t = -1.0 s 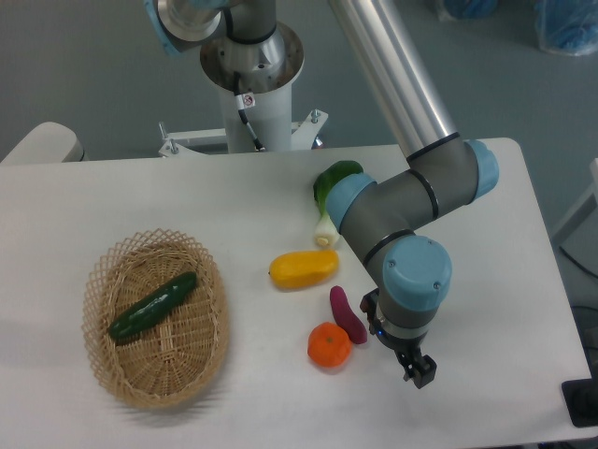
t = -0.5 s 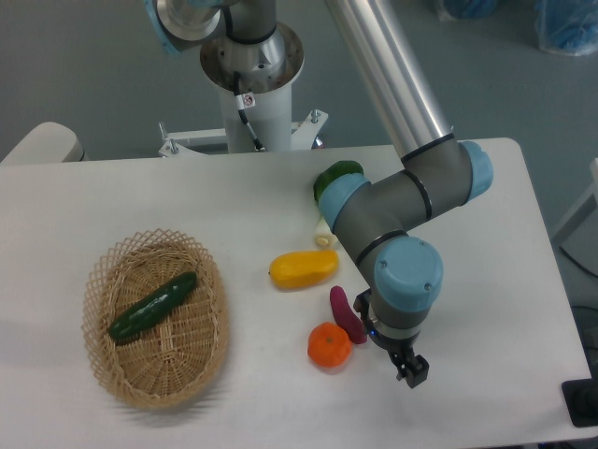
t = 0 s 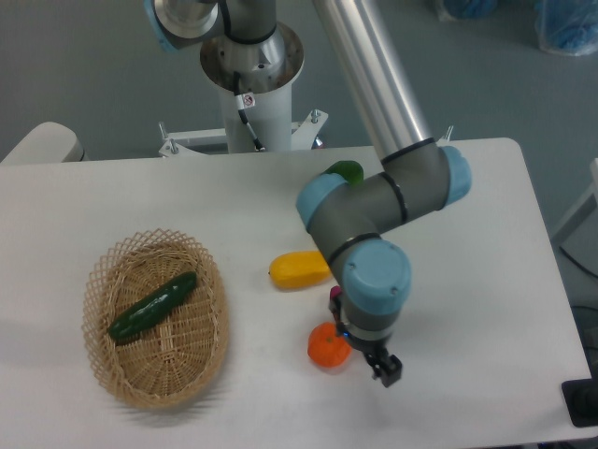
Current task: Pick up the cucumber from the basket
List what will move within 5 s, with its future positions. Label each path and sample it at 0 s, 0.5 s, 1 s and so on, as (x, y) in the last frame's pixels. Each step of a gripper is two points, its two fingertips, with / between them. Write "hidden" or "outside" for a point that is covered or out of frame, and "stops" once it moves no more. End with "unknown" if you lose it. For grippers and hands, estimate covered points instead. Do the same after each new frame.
dark green cucumber: (153, 306) (153, 306) (153, 306) (153, 306) (155, 306) (159, 305) (170, 306) (234, 319) (322, 335) (393, 351) (412, 362)
gripper: (379, 375)/(347, 331) (309, 351)/(278, 308) (230, 320)/(201, 280) (184, 316)/(154, 281) (176, 317)/(144, 285) (157, 308)/(150, 302) (175, 310)/(168, 304) (222, 318)/(214, 312) (324, 333)/(315, 326) (411, 348)/(403, 341) (421, 365)/(412, 358)

